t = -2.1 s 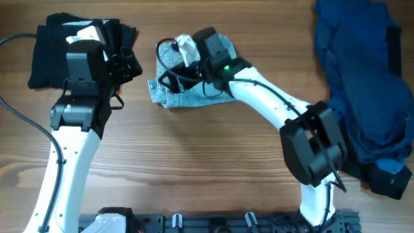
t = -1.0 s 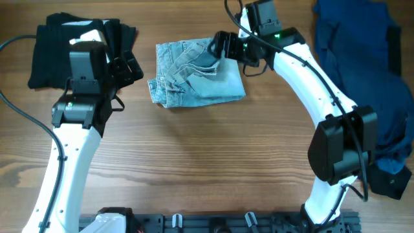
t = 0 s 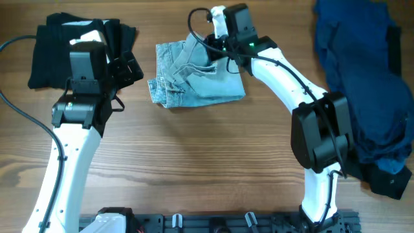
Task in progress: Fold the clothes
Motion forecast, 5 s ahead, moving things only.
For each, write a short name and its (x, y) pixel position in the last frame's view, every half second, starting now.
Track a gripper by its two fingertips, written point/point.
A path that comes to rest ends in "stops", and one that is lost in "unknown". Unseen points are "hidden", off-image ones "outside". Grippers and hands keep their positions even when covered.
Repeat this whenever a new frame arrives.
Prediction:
light blue denim shorts: (197, 72) (197, 71) (197, 71) (197, 71) (196, 71) (192, 70) (193, 69) (193, 69) (195, 67) (203, 64) (213, 61)
robot's left gripper: (99, 69)/(133, 57) (99, 69)/(133, 57) (99, 69)/(133, 57) (99, 69)/(133, 57) (99, 69)/(133, 57) (100, 71)/(134, 60) (111, 75)/(144, 65) (141, 88)/(167, 79) (150, 85)/(173, 77) (159, 76)/(183, 74) (176, 77)/(188, 78)
robot's right gripper: (204, 41)/(205, 41) (153, 59)/(171, 48) (208, 43)/(236, 44) (203, 74)/(224, 76) (192, 41)/(192, 41) (160, 63)/(183, 59) (201, 28)/(231, 25) (240, 36)/(269, 40) stops

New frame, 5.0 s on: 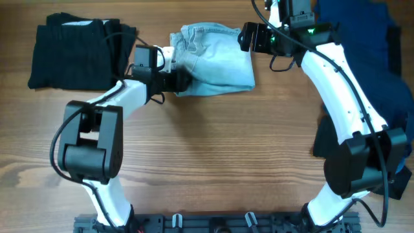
light blue denim shorts: (213, 61) (211, 64) (211, 65) (211, 65) (211, 65) (211, 65) (211, 65) (206, 71) (194, 85) (192, 87) (196, 85)
robot's left gripper: (176, 77)/(188, 78) (181, 84)/(186, 84) (166, 69)/(193, 71) (164, 68)/(191, 69) (170, 69)/(194, 72) (174, 72)/(194, 74) (179, 70)/(189, 71) (179, 71)/(182, 71) (156, 98)/(170, 95) (143, 102)/(166, 95) (141, 105)/(165, 96)
robot's right gripper: (239, 39)/(269, 43) (239, 39)/(269, 43) (229, 41)/(256, 45) (242, 48)/(268, 55) (249, 47)/(275, 54) stops

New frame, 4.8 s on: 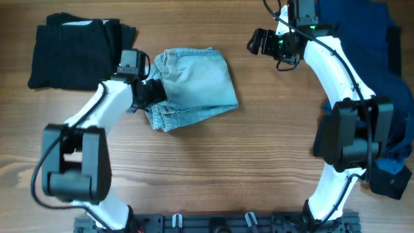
light blue denim shorts: (192, 87) (201, 82) (206, 74) (205, 63) (156, 34) (97, 28) (52, 37) (56, 50) (63, 55) (66, 58) (66, 59)
robot's left gripper: (138, 104)/(161, 95) (150, 98)/(172, 91) (176, 80)/(177, 80) (171, 62)/(172, 62) (131, 28)/(132, 28) (73, 26)/(74, 25) (16, 41)/(17, 40) (35, 61)/(35, 60) (50, 82)/(55, 70) (50, 79)/(62, 53) (49, 63)/(71, 47)
robot's right gripper: (249, 46)/(274, 54) (249, 47)/(274, 53) (249, 47)/(274, 53) (249, 48)/(274, 55) (248, 48)/(274, 56) (248, 50)/(273, 57) (245, 51)/(270, 58) (243, 51)/(267, 59) stops

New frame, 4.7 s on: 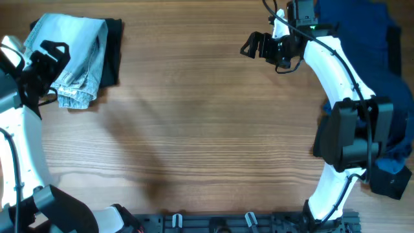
robot's left gripper: (47, 68)/(66, 45) (38, 48)/(67, 36) (41, 41)/(72, 35) (51, 51)/(80, 44) (8, 19)/(51, 8) (73, 65)/(108, 51) (85, 80)/(117, 64) stops
robot's right gripper: (242, 51)/(266, 59) (243, 51)/(265, 56) (243, 53)/(265, 58) (242, 53)/(266, 57) (248, 27)/(276, 26) (283, 40)/(322, 39) (301, 71)/(344, 73) (302, 71)/(345, 73) (320, 78)/(368, 78) (318, 77)/(367, 71) (292, 113)/(329, 107)

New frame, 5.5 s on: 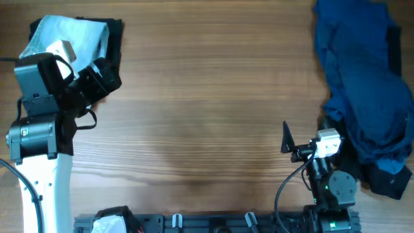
robot's left gripper: (86, 81)/(118, 64) (86, 81)/(118, 65) (86, 81)/(118, 65) (89, 79)/(124, 72) (98, 108)/(132, 108) (105, 119)/(137, 119) (106, 122)/(137, 121) stops

